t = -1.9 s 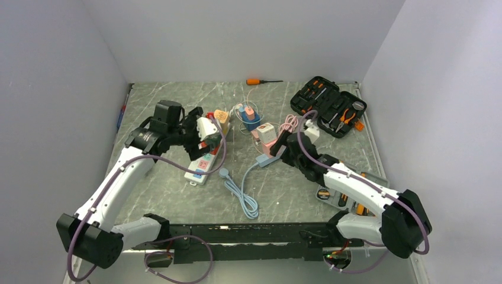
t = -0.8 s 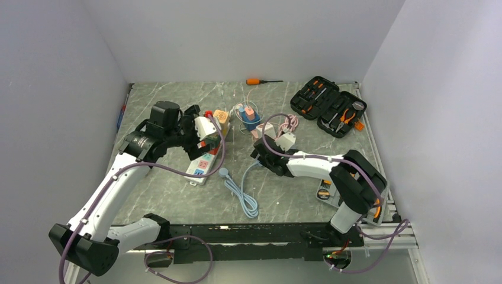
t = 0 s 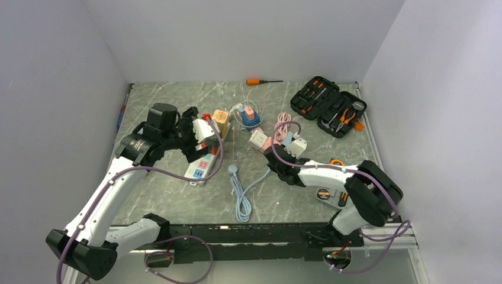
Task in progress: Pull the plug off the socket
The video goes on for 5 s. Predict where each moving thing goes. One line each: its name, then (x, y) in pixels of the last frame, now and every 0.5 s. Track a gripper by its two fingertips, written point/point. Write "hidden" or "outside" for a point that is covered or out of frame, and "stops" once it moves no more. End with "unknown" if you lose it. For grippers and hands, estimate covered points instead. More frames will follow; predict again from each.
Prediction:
pink cube socket: (270, 145) (274, 157) (275, 158) hidden hidden hidden hidden hidden hidden hidden hidden
white cube socket: (258, 138) (258, 154) (260, 158) hidden hidden hidden hidden hidden hidden (254, 158) hidden
coiled pink cable: (282, 127) (280, 134) (281, 134) (281, 134) (281, 134) (282, 134) (281, 133) (281, 133) (280, 132) (272, 128) (268, 128)
coiled light blue cord: (242, 194) (250, 202) (252, 203) stops
robot's left gripper: (199, 125)/(208, 149) (220, 137)/(223, 163) (257, 145)/(255, 169) (274, 149)/(272, 172) (275, 152)/(273, 174) (275, 154)/(275, 168) (272, 154)/(272, 168) (272, 153)/(272, 167) (272, 153)/(272, 167) (267, 146)/(266, 161) (259, 147)/(257, 162)
robot's right gripper: (272, 160)/(277, 162) (280, 168)/(285, 170) (281, 170)/(286, 171) (282, 169)/(287, 170) (282, 169)/(287, 169) (281, 169)/(287, 170) (274, 169)/(289, 171) (272, 168)/(283, 169) (275, 168)/(280, 169) (272, 164)/(277, 165) (265, 166)/(270, 167)

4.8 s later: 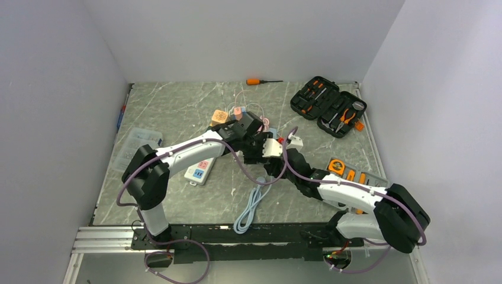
light blue power strip: (274, 147) (281, 152) (289, 157) (293, 162) (292, 165) (292, 165) (292, 163) (292, 161) (291, 161) (288, 163) (287, 163)
coiled pink cable: (265, 126) (274, 131) (282, 136) (286, 139) (286, 139) (286, 139) (286, 137) (286, 135) (286, 133) hidden (278, 127)
blue cube socket with pink charger: (239, 116) (245, 118) (250, 121) (253, 122) (253, 122) (253, 122) hidden hidden hidden hidden (246, 116)
robot's left gripper: (261, 146)/(260, 161) (258, 150)/(256, 164) (244, 154)/(240, 169) (246, 169)/(241, 184) (245, 173)/(243, 188) (248, 171)/(245, 190) (244, 163)/(243, 186) (260, 130)/(260, 154) (278, 127)/(275, 150) (282, 130)/(279, 149) (283, 137)/(280, 150)
robot's right gripper: (267, 165)/(273, 166) (265, 169)/(270, 170) (285, 174)/(290, 176) (283, 172)/(295, 176) (296, 154)/(311, 162) (296, 151)/(309, 160) (289, 159)/(301, 166) (290, 157)/(295, 159) (287, 155)/(292, 156) (284, 158)/(288, 158) (283, 154)/(287, 154)

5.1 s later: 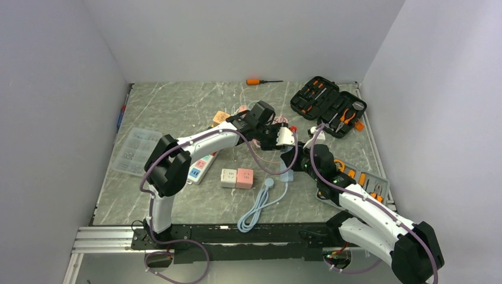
light blue power strip: (287, 162) (286, 163) (287, 162) (287, 162) (286, 163) (286, 162) (285, 153) (283, 147) stops
robot's left gripper: (282, 138)/(280, 149) (280, 137)/(279, 148) (272, 131)/(270, 152) (277, 133)/(275, 151) (276, 145)/(276, 145) (273, 139)/(274, 153) (260, 124)/(265, 147) (265, 125)/(271, 147) (275, 129)/(276, 133) (270, 121)/(275, 141) (268, 122)/(273, 143)
robot's right gripper: (283, 154)/(288, 155) (283, 154)/(288, 155) (283, 155)/(288, 155) (282, 155)/(286, 155) (283, 155)/(288, 156) (282, 156)/(287, 157) (281, 148)/(285, 150) (278, 147)/(282, 149) stops

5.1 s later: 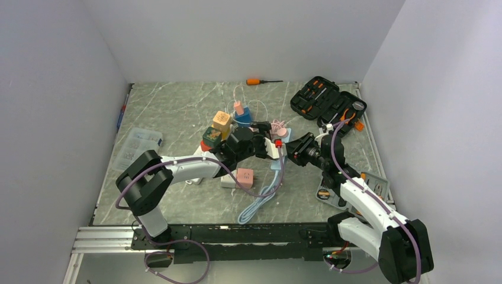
light blue power strip: (281, 149) (279, 146) (278, 144) (278, 147) (276, 153) (286, 162) (294, 162) (309, 141) (311, 150) (308, 156) (307, 158)
round pink plug: (282, 132) (281, 128) (281, 126) (279, 130) (276, 135) (272, 117) (268, 116) (275, 132) hidden hidden (288, 154)
coiled pink cable: (277, 126) (274, 120) (273, 116) (271, 120) (266, 126) (260, 111) (257, 109) (265, 130) (275, 134) hidden (274, 140)
coiled light blue cord: (260, 201) (258, 199) (258, 197) (258, 201) (258, 207) (259, 209) (261, 205) (273, 186) (272, 185) (269, 188) (269, 189)
robot's left gripper: (269, 122)/(273, 142) (275, 123)/(277, 129) (276, 125)/(276, 126) (272, 129)/(272, 130) (270, 134)/(270, 134) (269, 127)/(269, 127) (264, 116)/(264, 117) (272, 137)/(272, 138) (281, 144)/(281, 146) (274, 134)/(277, 155) (244, 115)/(251, 136)
robot's right gripper: (279, 146)/(281, 149) (277, 142)/(278, 146) (277, 141)/(278, 144) (277, 145)/(278, 149) (275, 149)/(277, 153) (280, 153)/(282, 157) (293, 161)/(296, 166) (308, 133)/(311, 137) (307, 149)/(311, 153) (301, 151)/(309, 159) (296, 134)/(313, 146)

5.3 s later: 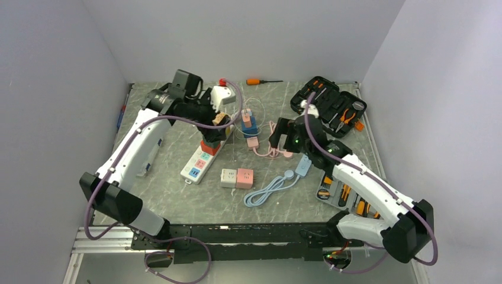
pink cube socket: (245, 178) (245, 178) (245, 178) (244, 179) (244, 180) (243, 181) (243, 178) (238, 173) (231, 168) (226, 165) (223, 164)
white cube socket: (229, 178) (229, 178) (229, 178) (229, 178) (228, 177) (228, 176) (228, 171) (225, 166) (217, 163) (212, 160) (210, 160)
robot's left gripper: (217, 119)/(227, 138) (200, 136)/(210, 150) (196, 142)/(207, 158) (194, 140)/(206, 157) (194, 140)/(206, 156) (193, 139)/(205, 156) (191, 138)/(204, 156) (188, 140)/(196, 167) (209, 153)/(206, 179) (217, 153)/(212, 177) (219, 151)/(217, 173)
robot's right gripper: (270, 139)/(292, 142) (246, 173)/(262, 159) (236, 182)/(245, 163) (236, 185)/(244, 165) (237, 194)/(247, 175) (237, 186)/(247, 170) (237, 183)/(245, 171) (225, 163)/(236, 152) (223, 172)/(233, 162) (221, 172)/(230, 162) (217, 174)/(226, 164)

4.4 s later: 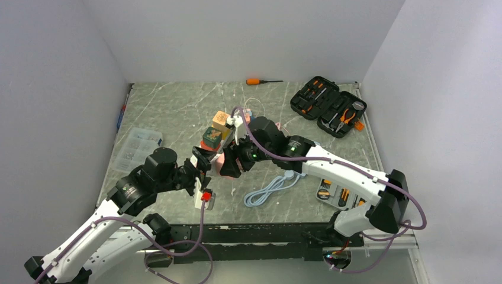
pink cube socket: (226, 165) (224, 164) (224, 165) (227, 168) (232, 170) (245, 181) (251, 179) (279, 150) (317, 138) (328, 139) (327, 143)
robot's left gripper: (217, 153)/(212, 177) (218, 150)/(216, 174) (218, 154)/(216, 172) (224, 155)/(221, 171) (229, 156)/(225, 170) (214, 151)/(210, 166) (203, 157)/(200, 172) (199, 158)/(199, 174) (194, 168)/(196, 183) (195, 176)/(197, 190) (197, 179)/(199, 193)
robot's right gripper: (221, 172)/(230, 163) (218, 174)/(227, 164) (216, 175)/(225, 166) (225, 179)/(233, 169) (230, 181)/(238, 172) (243, 190)/(251, 180) (246, 193)/(254, 182) (273, 151)/(285, 149) (316, 130)/(328, 138) (325, 135)/(336, 144) (327, 139)/(338, 147)

